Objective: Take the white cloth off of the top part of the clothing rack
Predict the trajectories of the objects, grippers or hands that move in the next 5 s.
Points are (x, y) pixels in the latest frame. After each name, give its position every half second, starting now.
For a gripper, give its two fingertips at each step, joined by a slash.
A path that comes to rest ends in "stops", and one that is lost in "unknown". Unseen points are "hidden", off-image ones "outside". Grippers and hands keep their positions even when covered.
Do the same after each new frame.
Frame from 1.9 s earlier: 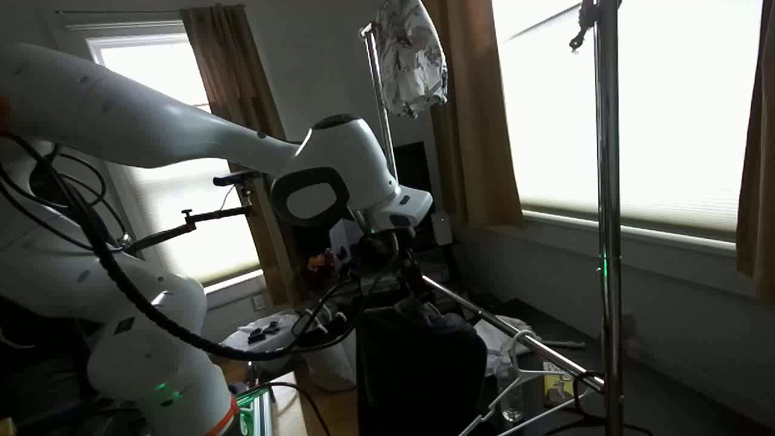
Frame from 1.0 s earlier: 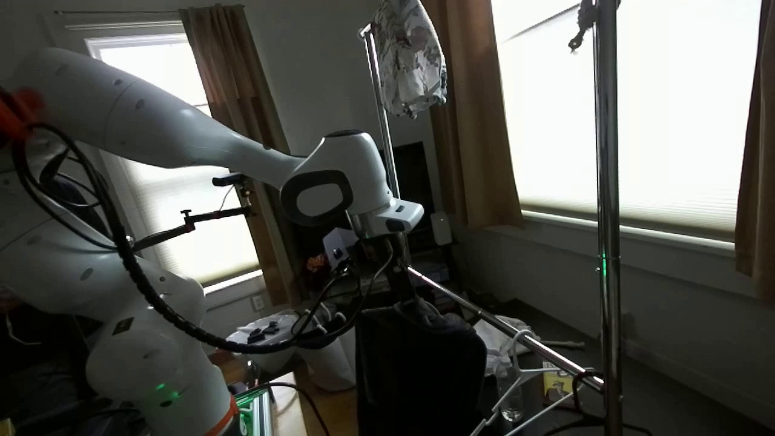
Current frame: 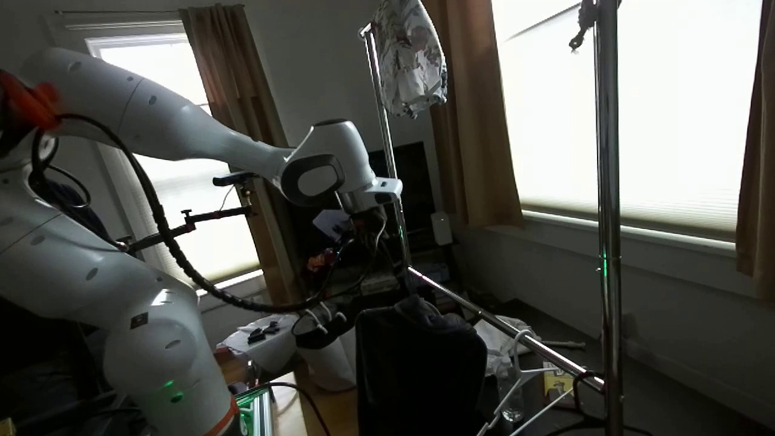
gripper: (399, 273)/(380, 260) (395, 178)/(373, 169) (392, 168)/(373, 156) (379, 132)/(360, 115) (383, 119)/(363, 101) (378, 109)/(356, 88) (385, 118)/(361, 101) (391, 122)/(366, 106) (390, 103)/(374, 94) (392, 108)/(383, 103) (392, 113)/(390, 112)

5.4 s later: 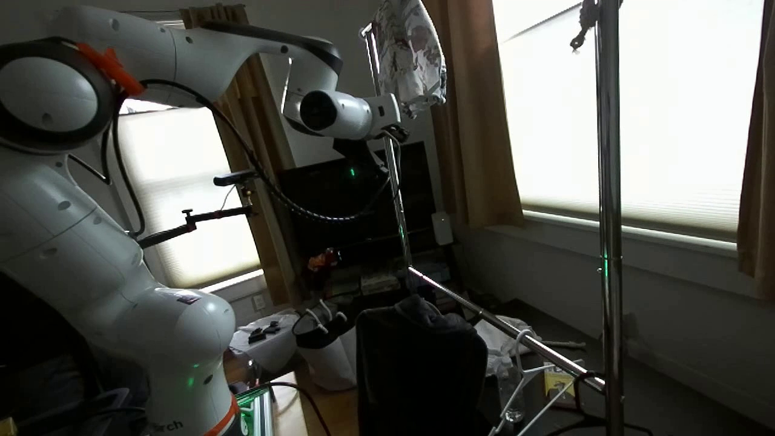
white floral cloth: (412, 57) (412, 57) (412, 57) (412, 57) (412, 57) (412, 57) (411, 58) (411, 61) (411, 71) (411, 80) (417, 118)
gripper: (405, 134)/(391, 126) (410, 129)/(384, 111) (386, 113)/(360, 94) (383, 120)/(356, 101) (386, 119)/(359, 103) (392, 116)/(365, 102) (392, 108)/(368, 98) (386, 104)/(378, 101) (384, 103)/(383, 103) (407, 145)/(407, 145) (440, 214)/(439, 214)

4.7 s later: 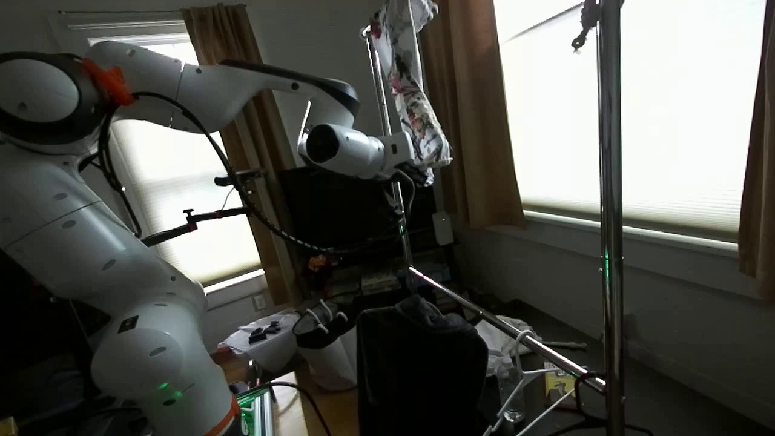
white floral cloth: (411, 85) (423, 146) (435, 207) (445, 256) (449, 278) (453, 300) (457, 308) (488, 339) (492, 352) (496, 354) (534, 368)
gripper: (424, 178)/(423, 177) (446, 239)/(445, 238) (421, 173)/(420, 173) (418, 180)/(417, 180) (436, 234)/(435, 233) (420, 266)/(420, 265) (424, 265)/(424, 265) (451, 302)/(451, 301) (401, 342)/(401, 342) (369, 349)/(372, 343) (367, 337)/(375, 316)

